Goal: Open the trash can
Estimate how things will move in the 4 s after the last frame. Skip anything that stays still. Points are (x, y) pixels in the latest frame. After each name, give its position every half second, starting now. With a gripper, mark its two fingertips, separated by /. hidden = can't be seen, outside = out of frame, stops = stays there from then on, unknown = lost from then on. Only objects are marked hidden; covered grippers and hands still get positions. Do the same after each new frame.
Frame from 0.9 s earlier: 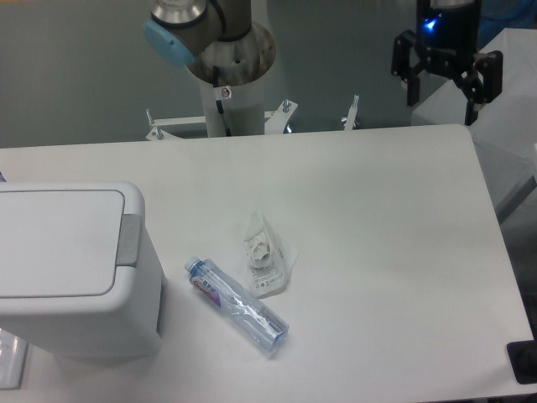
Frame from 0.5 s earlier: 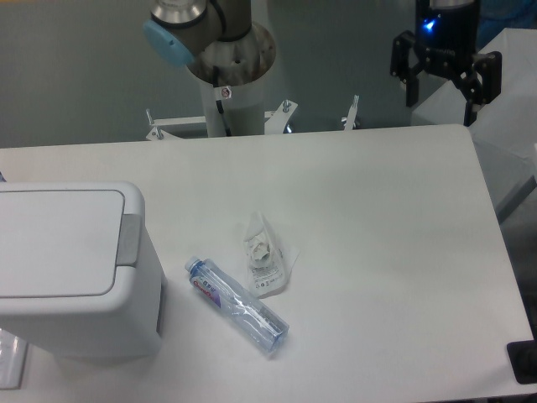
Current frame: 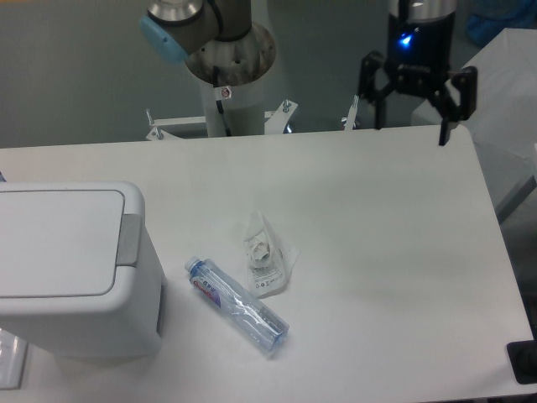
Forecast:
gripper: (437, 141)/(377, 127) (390, 168)/(325, 158) (310, 196)/(245, 188) (246, 227)/(179, 225) (231, 243)/(164, 246) (211, 249)/(145, 250) (199, 250)/(134, 250) stops

